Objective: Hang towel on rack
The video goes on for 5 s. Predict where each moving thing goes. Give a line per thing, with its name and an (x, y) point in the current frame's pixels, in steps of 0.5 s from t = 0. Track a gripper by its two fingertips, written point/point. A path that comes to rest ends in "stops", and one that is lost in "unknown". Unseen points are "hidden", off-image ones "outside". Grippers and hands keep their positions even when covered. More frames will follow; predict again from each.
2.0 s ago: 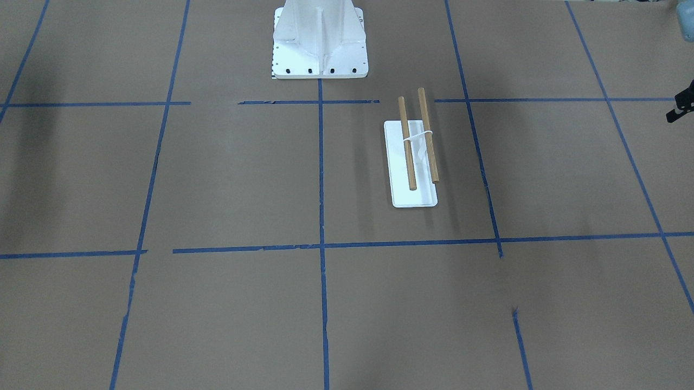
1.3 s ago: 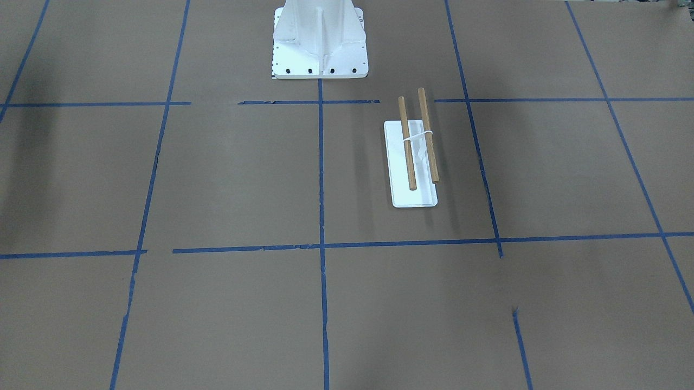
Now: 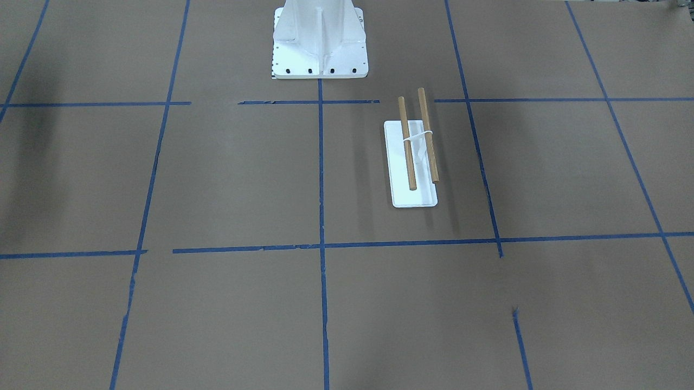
purple towel: hidden hidden hidden hidden hidden hidden hidden hidden (194, 156) (233, 138) (271, 119)
robot's left gripper: outside outside/(686, 131) outside/(677, 130) outside/(676, 130) outside/(676, 131) outside/(677, 129) outside/(677, 129) outside/(656, 124) (565, 143)/(535, 131) (435, 141)/(405, 143) (376, 130)/(347, 144)
robot's right gripper: outside outside outside outside outside outside outside (14, 140)/(13, 140) (178, 113)/(177, 113) (254, 85)/(253, 85) (275, 72)/(275, 72)

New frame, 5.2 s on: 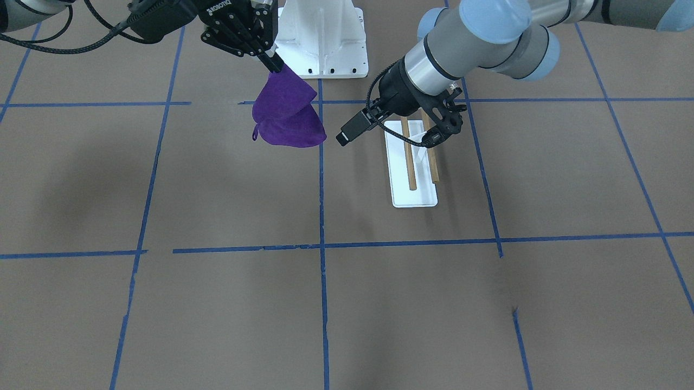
purple towel: (287, 112) (290, 106) (293, 100) (305, 110) (328, 136) (355, 155) (394, 146) (411, 147) (421, 148) (418, 149) (415, 150)
robot's left gripper: (365, 125)/(340, 141) (348, 119)/(327, 136) (337, 117)/(321, 130) (328, 122)/(328, 122) (332, 124)/(331, 125) (355, 125)/(355, 125) (415, 117)/(414, 117) (471, 137)/(471, 137) (490, 147)/(489, 147) (500, 162)/(499, 162) (508, 164)/(495, 171)
robot's right gripper: (280, 68)/(280, 68) (288, 56)/(288, 57) (293, 48)/(293, 49) (295, 43)/(294, 44) (274, 39)/(253, 51) (251, 37)/(213, 60) (246, 43)/(209, 64) (245, 45)/(208, 66) (244, 47)/(206, 68) (241, 51)/(203, 71) (235, 53)/(198, 72)

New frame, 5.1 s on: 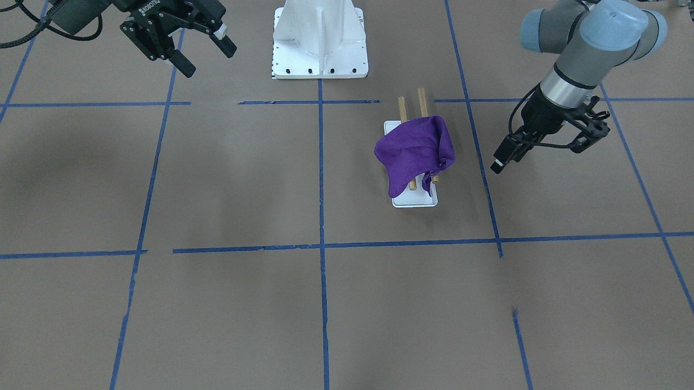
robot's left gripper: (510, 163)/(495, 171) (526, 162)/(495, 167) (592, 178)/(552, 170) outside/(660, 156) outside outside outside outside outside stops
robot's right gripper: (233, 54)/(196, 73) (186, 90)/(149, 99) (96, 133)/(52, 138) outside outside outside outside outside outside stops

